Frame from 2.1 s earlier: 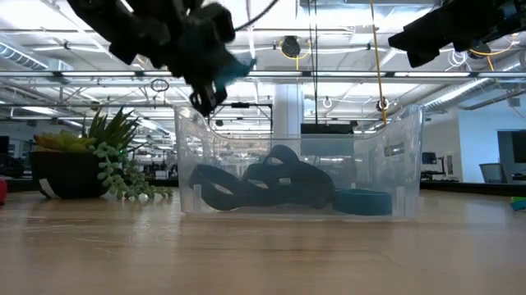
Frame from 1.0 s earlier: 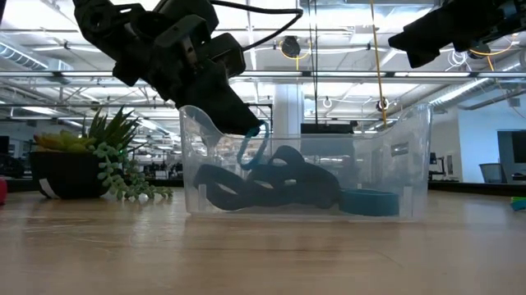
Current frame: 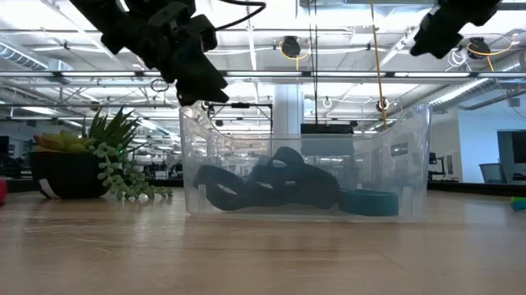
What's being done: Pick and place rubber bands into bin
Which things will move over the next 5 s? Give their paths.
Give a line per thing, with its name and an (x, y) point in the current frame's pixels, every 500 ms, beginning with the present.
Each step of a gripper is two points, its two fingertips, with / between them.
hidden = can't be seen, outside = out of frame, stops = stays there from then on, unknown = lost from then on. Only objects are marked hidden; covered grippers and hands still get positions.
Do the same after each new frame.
teal rubber band: (519, 205) (519, 205) (519, 205) (519, 205) (519, 205) (519, 205) (518, 204) (517, 202) (507, 133) hidden (319, 12)
robot's right gripper: (422, 40)/(413, 53) outside outside/(516, 137) outside outside outside outside outside outside outside (307, 2)/(307, 2)

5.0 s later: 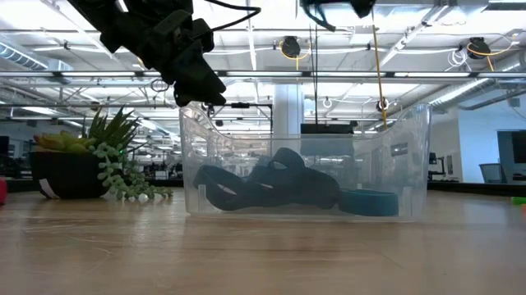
teal rubber band: (319, 12) (308, 101) (300, 155) (304, 167) (307, 176) stops
robot's right gripper: (307, 2)/(307, 2) (284, 94)/(284, 94) (293, 149)/(293, 149) (290, 146)/(291, 147) (325, 70)/(325, 85) (476, 78)/(481, 87) outside outside outside outside outside

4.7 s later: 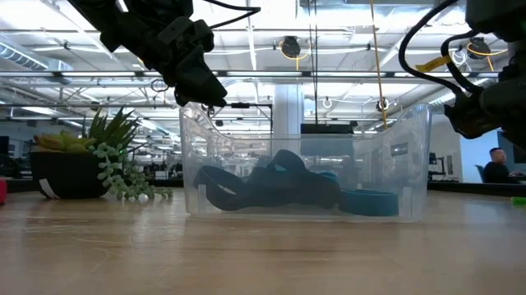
orange rubber band: hidden hidden hidden hidden hidden (274, 143) (272, 143) (272, 143) (255, 161) (251, 166) (251, 166)
robot's right gripper: outside (478, 104)/(478, 104) outside outside (281, 30)/(281, 30) (280, 134)/(280, 134) (280, 137)/(280, 137) (280, 137)/(280, 138) (280, 136)/(280, 139) (361, 65)/(363, 74) (424, 39)/(429, 47)

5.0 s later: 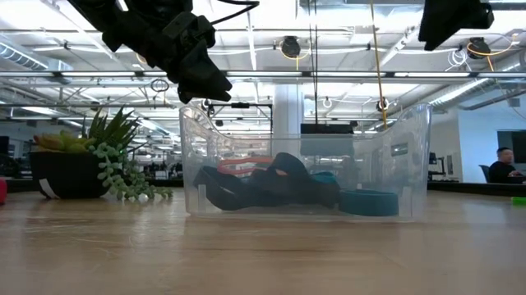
robot's left gripper: (231, 99)/(231, 89) (231, 99)/(232, 88) (236, 91)/(239, 79) stops
robot's right gripper: (424, 39)/(429, 47) (497, 111)/(503, 112) (515, 159)/(521, 158) (501, 163)/(502, 163) (505, 163)/(504, 162) (509, 163)/(508, 162) (501, 164)/(498, 162) outside/(524, 194) (518, 201)/(519, 198) (516, 201)/(519, 200) (523, 202)/(524, 201)

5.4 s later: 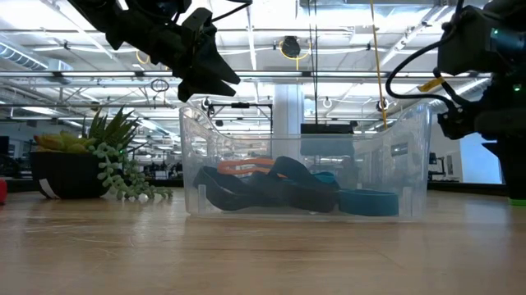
green rubber band: (518, 202) (516, 202) (515, 202) (511, 202) (513, 203) (508, 203) (506, 203) (492, 188) (427, 99) (359, 4) hidden
robot's right gripper: (521, 202)/(524, 202) (512, 201)/(515, 201) (511, 199)/(512, 201) (485, 185)/(486, 190) (501, 190)/(501, 195) (516, 217)/(515, 217) (506, 216)/(505, 216) (481, 201)/(481, 202) (398, 89)/(398, 89) outside outside

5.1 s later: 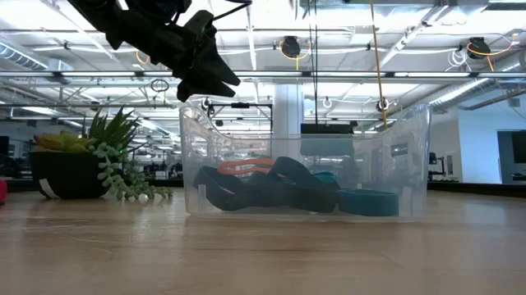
green rubber band: hidden (294, 124) (292, 161) (294, 166) stops
robot's right gripper: outside (299, 109)/(299, 109) (297, 149)/(297, 149) (297, 144)/(294, 147) (335, 21)/(325, 33) (376, 86)/(368, 88) (385, 165)/(377, 163) (384, 185)/(375, 181) (383, 202)/(379, 199) (378, 191)/(378, 191) (356, 112)/(356, 112)

